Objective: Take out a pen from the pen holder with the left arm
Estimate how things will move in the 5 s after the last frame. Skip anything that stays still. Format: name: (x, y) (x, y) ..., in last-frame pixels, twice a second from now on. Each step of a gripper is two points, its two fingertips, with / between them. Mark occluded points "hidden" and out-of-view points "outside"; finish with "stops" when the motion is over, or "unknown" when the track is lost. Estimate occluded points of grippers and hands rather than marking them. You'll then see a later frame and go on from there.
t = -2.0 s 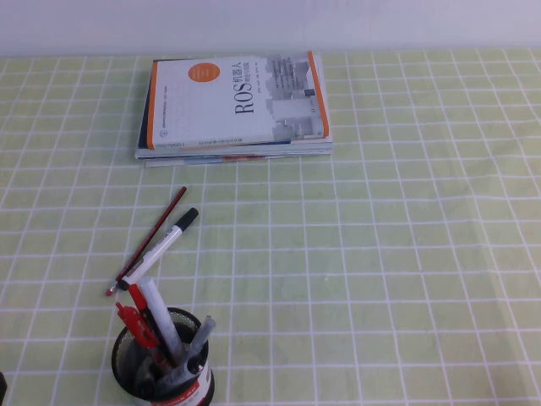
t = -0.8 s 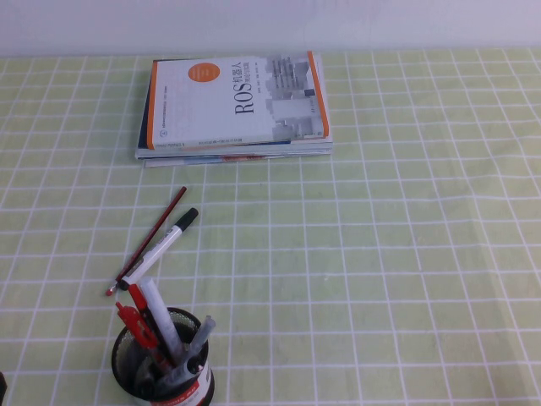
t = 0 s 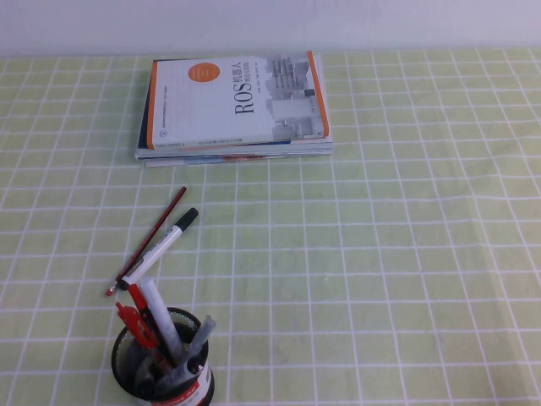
robot's left gripper: (2, 353)/(2, 353) outside (57, 262)/(57, 262) (74, 276)/(74, 276) (40, 343)/(40, 343) (66, 328)/(68, 328) (166, 274)/(167, 275) (194, 288)/(195, 289) (128, 316)/(166, 342) (121, 353)/(167, 385) (118, 364)/(163, 400)

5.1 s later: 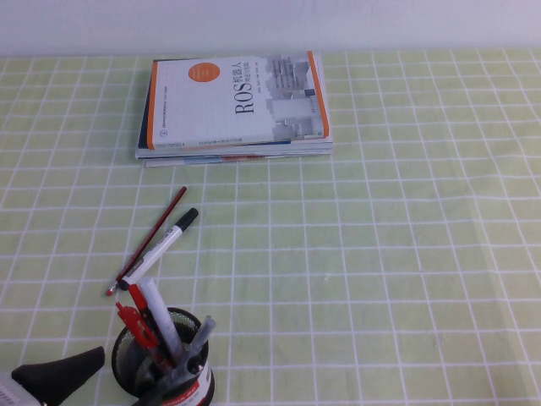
white marker with black cap: (152, 387) (152, 387) (152, 387) (152, 387) (165, 386) (173, 373) (159, 311) (146, 249) (147, 229) (152, 234) (172, 243)
black mesh pen holder with pens: (163, 361) (163, 361) (163, 361) (163, 361) (184, 368) (200, 373) (197, 370) (193, 368) stops
robot's left gripper: (114, 371)/outside (118, 369)/outside (144, 372)/outside (156, 369)/(185, 403) (164, 378)/(177, 394) (174, 361)/(181, 368) (178, 297)/(186, 305) (155, 197)/(165, 203) (154, 159)/(164, 163) (180, 190)/(188, 194) (202, 208)/(208, 212)

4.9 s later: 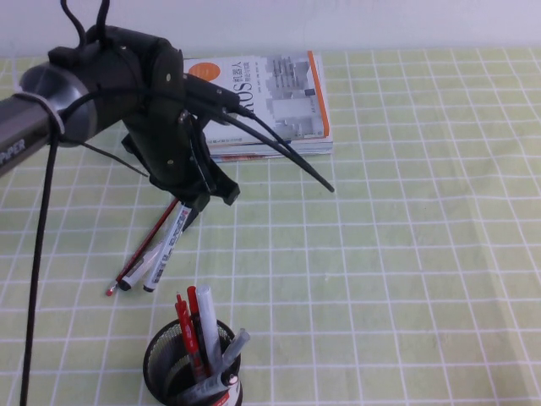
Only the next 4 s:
robot's left gripper: (204, 205)/(210, 209) (213, 219)/(218, 222) (219, 212)/(227, 218) (210, 197)/(222, 205) (157, 216)/(158, 216) (112, 283)/(112, 283) (103, 281)/(103, 281) outside outside

